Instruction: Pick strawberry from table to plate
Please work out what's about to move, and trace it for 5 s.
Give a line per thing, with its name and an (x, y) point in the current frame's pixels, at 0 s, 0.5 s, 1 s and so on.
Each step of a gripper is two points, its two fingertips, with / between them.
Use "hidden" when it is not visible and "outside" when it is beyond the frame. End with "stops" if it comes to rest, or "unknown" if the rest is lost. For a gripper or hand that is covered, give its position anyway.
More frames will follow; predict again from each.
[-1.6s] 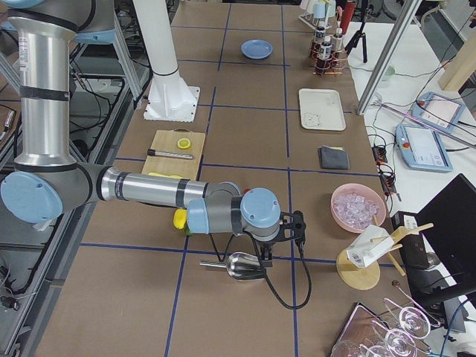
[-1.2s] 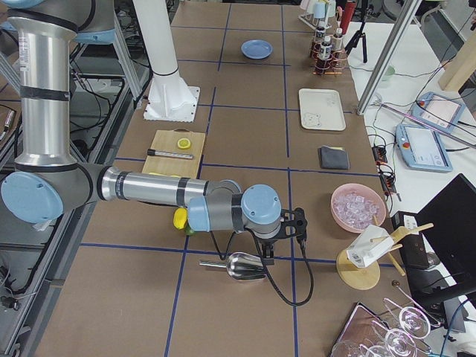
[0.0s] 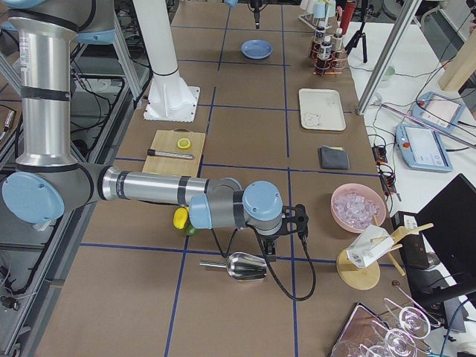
blue plate: (257, 49) (257, 49) (257, 49) (257, 49) (256, 49) (256, 50) (262, 48) (261, 62) (255, 84) (251, 101) (252, 103)
robot's left gripper: (257, 24)/(257, 29) (255, 33)/(255, 38) (256, 37)/(256, 42) (256, 40)/(256, 44) (256, 44)/(256, 45) (255, 42)/(255, 43) (258, 37)/(258, 37) (270, 43)/(270, 43) (255, 75)/(255, 76) (244, 93)/(244, 93) (246, 94)/(246, 94)
robot's right gripper: (270, 225)/(272, 253) (270, 224)/(272, 251) (270, 223)/(272, 251) (270, 222)/(273, 250) (270, 222)/(273, 250) (270, 222)/(273, 250) (270, 222)/(272, 250) (273, 216)/(277, 244) (273, 214)/(277, 241) (272, 216)/(275, 242) (273, 211)/(275, 237)

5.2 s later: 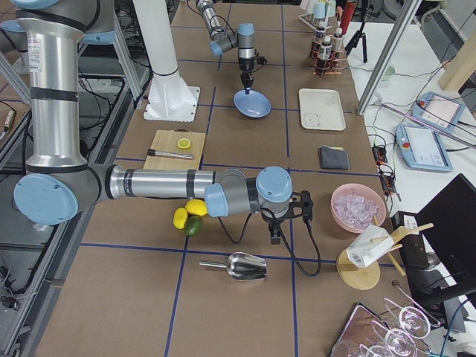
red strawberry: hidden hidden hidden (247, 193) (247, 193) (247, 193) (247, 193) (247, 193) (247, 193) (250, 186) (261, 162)
robot's left gripper: (246, 94)/(246, 94) (247, 93)/(247, 94) (250, 88)/(253, 91) (257, 71)/(262, 75) (267, 51)/(271, 56) (271, 45)/(275, 50) (272, 44)/(276, 49) (272, 44)/(276, 48) (272, 44)/(276, 48) (273, 43)/(277, 47) (278, 35)/(282, 40)
robot's right gripper: (273, 211)/(275, 237) (273, 210)/(275, 236) (273, 208)/(275, 234) (273, 190)/(274, 213) (261, 186)/(261, 206) (251, 184)/(251, 202) (249, 181)/(250, 199) (249, 183)/(249, 198) (248, 187)/(248, 198) (249, 188)/(249, 194) (260, 163)/(260, 169)

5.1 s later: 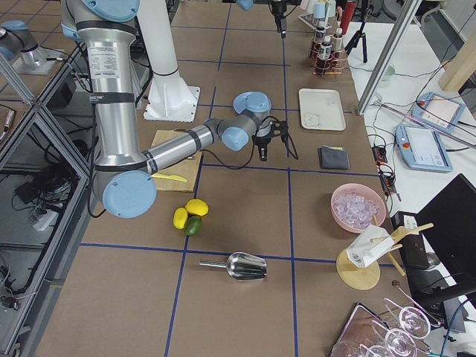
red strawberry: (263, 158) (264, 127) (263, 104) (259, 102) (257, 103) (255, 104) (253, 105) (253, 105) hidden (253, 105) (253, 105)
robot's left gripper: (279, 33)/(282, 39) (282, 20)/(283, 27) (285, 6)/(284, 14) (285, 3)/(283, 12) (285, 2)/(283, 11) (285, 2)/(283, 10) (284, 3)/(282, 11) outside/(280, 4) outside/(273, 4) stops
robot's right gripper: (263, 155)/(263, 161) (267, 115)/(267, 121) (264, 101)/(264, 106) (258, 100)/(258, 105) (254, 103)/(254, 107) (254, 99)/(254, 107) (263, 95)/(263, 107) (275, 111)/(278, 124) (280, 146)/(284, 165) (269, 194)/(272, 218) (262, 236)/(264, 264)

